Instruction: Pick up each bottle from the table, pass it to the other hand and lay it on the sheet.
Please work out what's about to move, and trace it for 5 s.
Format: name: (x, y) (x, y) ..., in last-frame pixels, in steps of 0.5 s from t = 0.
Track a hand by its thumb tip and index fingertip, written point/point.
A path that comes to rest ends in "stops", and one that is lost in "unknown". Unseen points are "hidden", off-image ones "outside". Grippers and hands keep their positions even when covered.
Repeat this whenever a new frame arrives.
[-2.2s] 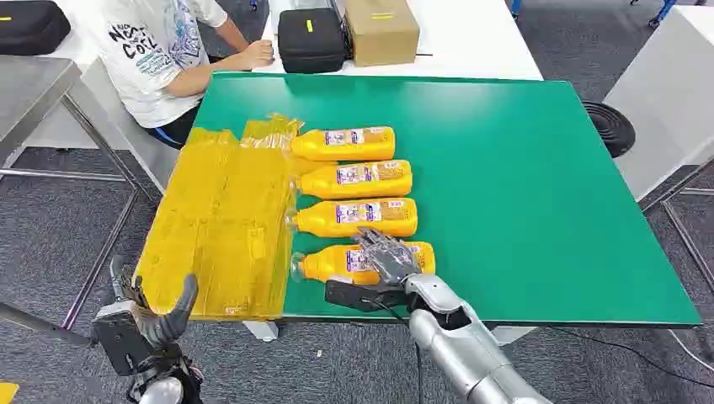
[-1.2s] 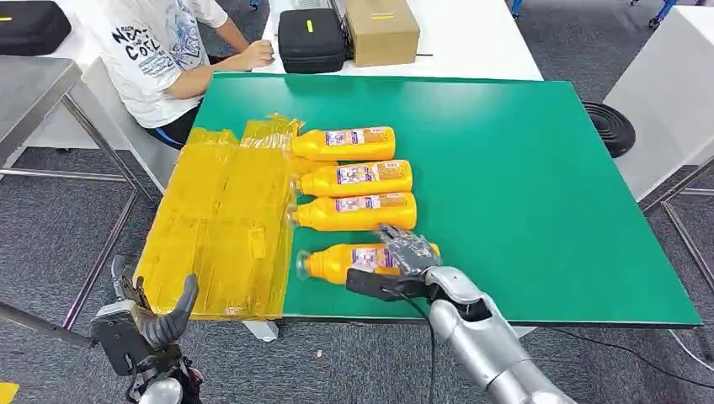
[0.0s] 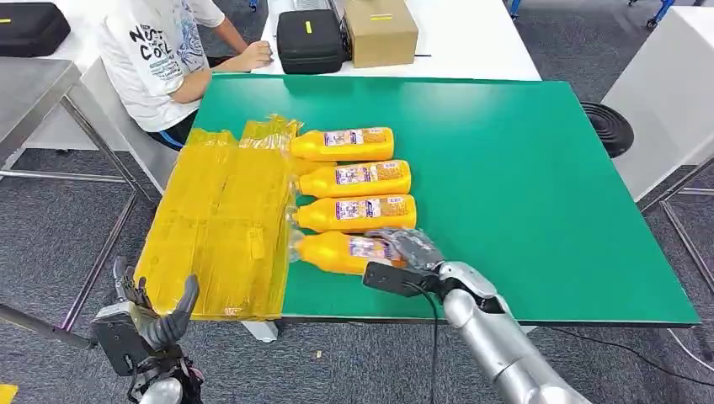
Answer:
orange juice bottle: (359, 253) (331, 242) (327, 222) (310, 226) (290, 236) (281, 246) (282, 245) (277, 244) (272, 249) (267, 254) (264, 259)
left robot hand: (193, 278)/(119, 260) (191, 275)/(121, 258) (213, 267)/(198, 246) (249, 266)/(235, 238) (286, 268)/(261, 232) (296, 273)/(280, 212) (299, 276)/(285, 214) (306, 271)/(288, 210) (301, 272)/(282, 211) (292, 270)/(278, 212) (282, 268)/(272, 218)
right robot hand: (374, 277)/(367, 233) (348, 268)/(344, 218) (340, 255)/(349, 205) (324, 263)/(335, 213) (305, 274)/(315, 224) (300, 286)/(308, 233) (301, 288)/(307, 234) (298, 290)/(302, 233) (293, 293)/(297, 237) (289, 295)/(293, 241) (286, 297)/(289, 245)

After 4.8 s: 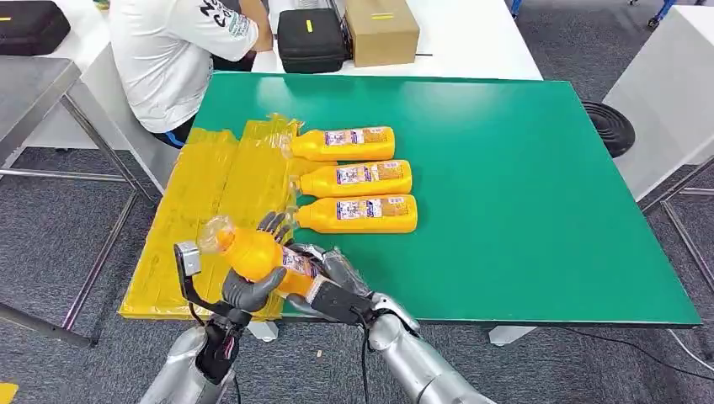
orange juice bottle: (264, 259) (262, 259) (260, 259) (253, 249) (228, 230) (185, 197) (170, 199) (177, 215) (193, 229) (199, 236) (206, 245)
left robot hand: (282, 269)/(272, 214) (281, 268)/(271, 224) (280, 267)/(269, 234) (276, 254)/(258, 221) (258, 234)/(225, 202) (217, 211)/(177, 172) (188, 229)/(200, 179) (194, 244)/(208, 196) (212, 260)/(226, 214) (216, 270)/(237, 225) (219, 276)/(243, 229)
right robot hand: (287, 297)/(290, 246) (286, 297)/(288, 245) (284, 297)/(287, 244) (284, 313)/(294, 237) (299, 296)/(301, 229) (329, 282)/(325, 222) (341, 282)/(361, 209) (346, 284)/(373, 204) (353, 284)/(385, 210) stops

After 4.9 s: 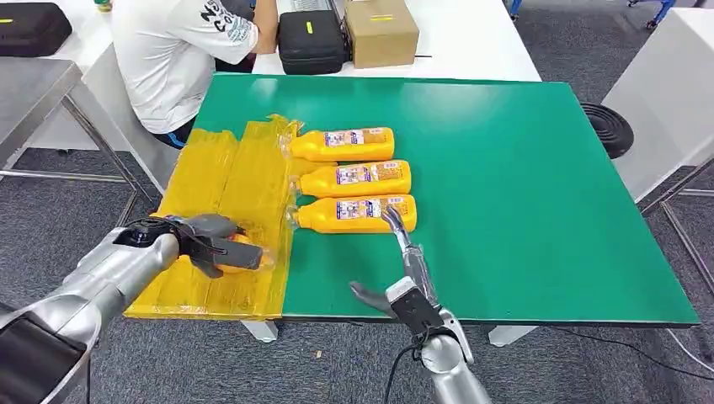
orange juice bottle: (205, 244) (207, 247) (204, 249) (197, 249) (196, 249) stops
left robot hand: (219, 276)/(242, 229) (220, 277)/(245, 231) (218, 278)/(251, 230) (208, 275)/(245, 225) (205, 275)/(241, 224) (202, 267)/(237, 215) (221, 240)/(238, 177) (246, 225)/(239, 156) (256, 231)/(233, 163) stops
right robot hand: (353, 285)/(385, 210) (353, 285)/(386, 213) (354, 285)/(387, 213) (355, 287)/(386, 214) (355, 287)/(386, 216) (355, 286)/(387, 216) (358, 282)/(386, 214) (372, 245)/(393, 190) (381, 226)/(393, 172) (380, 232)/(383, 171) (383, 242)/(384, 183)
human hand on the left: outside outside outside outside (253, 16)/(260, 18) (252, 21)/(258, 24) (249, 39)/(254, 45) (241, 58)/(247, 65) (223, 50)/(231, 60) (201, 65)/(208, 77) (179, 174)/(178, 191)

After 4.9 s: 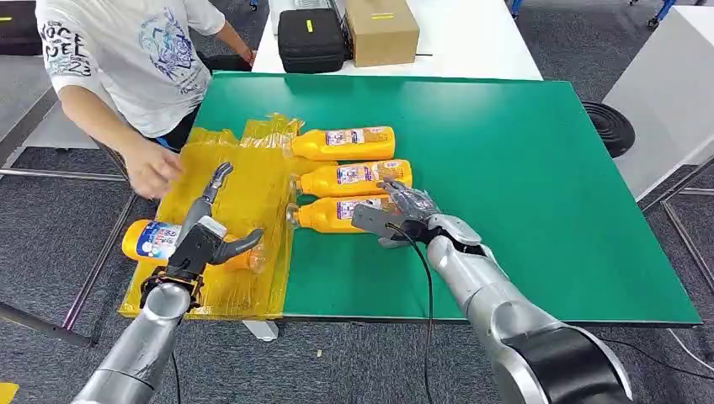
orange juice bottle: (191, 247) (194, 250) (207, 201) (221, 152) (227, 122) stops
orange juice bottle: (355, 214) (355, 214) (353, 219) (351, 225) stops
left robot hand: (261, 231)/(230, 165) (260, 234)/(230, 170) (259, 234)/(228, 170) (258, 233)/(226, 170) (259, 233)/(228, 171) (261, 235)/(231, 173) (262, 235)/(232, 173) (263, 234)/(233, 174) (268, 237)/(238, 176) stops
right robot hand: (380, 241)/(380, 182) (394, 243)/(396, 186) (395, 237)/(395, 190) (396, 231)/(393, 193) (392, 230)/(390, 189) (389, 241)/(392, 188) (391, 248)/(396, 195) (386, 257)/(386, 204) stops
human hand on the left: (181, 162)/(180, 175) (173, 221)/(171, 253) (187, 175)/(184, 199) (201, 128)/(197, 144) (211, 77)/(214, 86) (223, 50)/(231, 56) stops

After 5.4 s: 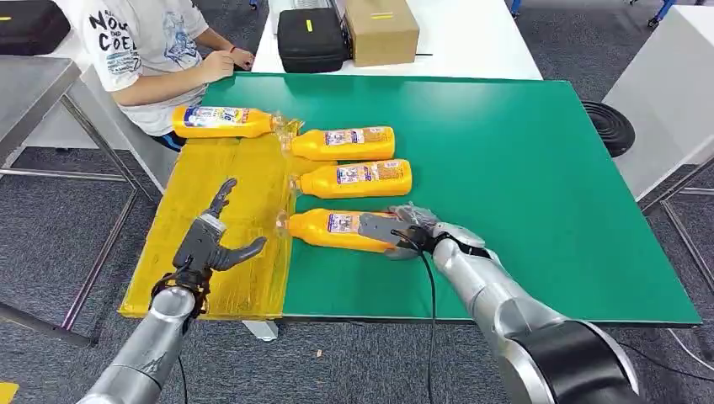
orange juice bottle: (347, 230) (340, 180) (317, 184) (274, 209) (268, 217) (279, 216) (290, 226) (285, 234) (278, 234) (271, 231) (261, 231)
left robot hand: (264, 240)/(234, 181) (208, 238)/(170, 206) (218, 241)/(186, 207) (267, 244)/(242, 196) (284, 253)/(258, 204) (286, 261)/(259, 216) (299, 269)/(269, 215) (309, 264)/(293, 197) (306, 262)/(296, 201) (302, 261)/(291, 210) (293, 261)/(284, 215)
right robot hand: (386, 253)/(386, 210) (373, 223)/(382, 170) (350, 231)/(364, 180) (313, 257)/(325, 205) (302, 270)/(313, 217) (302, 271)/(315, 219) (300, 284)/(316, 232) (294, 290)/(311, 240) (292, 291)/(306, 236) (291, 291)/(301, 230) (288, 292)/(293, 225)
human hand on the right: (240, 62)/(250, 68) (250, 50)/(254, 56) stops

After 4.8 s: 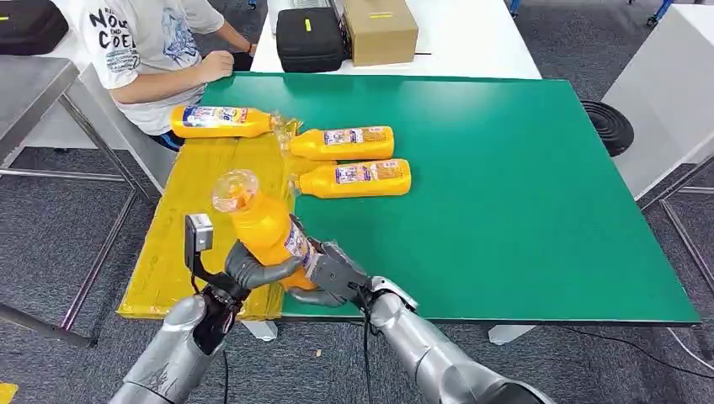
orange juice bottle: (267, 230) (255, 231) (246, 221) (206, 197) (190, 179) (184, 179) (191, 209) (197, 233) (195, 240) stops
orange juice bottle: (354, 180) (354, 180) (354, 180) (354, 187) (358, 225) (360, 248) stops
left robot hand: (299, 260)/(289, 215) (287, 260)/(280, 213) (281, 249)/(266, 201) (241, 219)/(208, 180) (195, 211)/(190, 154) (174, 216)/(184, 152) (189, 241)/(197, 185) (202, 260)/(207, 212) (199, 267)/(204, 218) (202, 269)/(209, 220) (203, 270)/(210, 221)
right robot hand: (290, 291)/(298, 227) (286, 294)/(293, 228) (297, 288)/(318, 241) (332, 266)/(335, 219) (350, 264)/(373, 193) (366, 260)/(404, 176) (378, 256)/(424, 173) (386, 251)/(438, 172) (369, 257)/(416, 182) (366, 263)/(409, 190) (369, 263)/(414, 191)
human hand on the left: (228, 52)/(234, 59) (227, 52)/(233, 59) (236, 66)/(242, 76) (291, 146)/(292, 162) (313, 205)/(306, 223) (297, 218)/(288, 235) (224, 161)/(222, 174) (165, 122)/(168, 131) (166, 138)/(166, 148) (164, 133)/(166, 141) (253, 135)/(251, 149)
human hand on the right: (250, 50)/(254, 56) (250, 50)/(254, 56) (250, 50)/(254, 56) (249, 51)/(254, 56) (247, 54)/(252, 60) (243, 54)/(249, 59) (236, 48)/(243, 52) (233, 47)/(242, 50) (250, 55)/(260, 57) (252, 59)/(263, 61) (253, 60)/(264, 63)

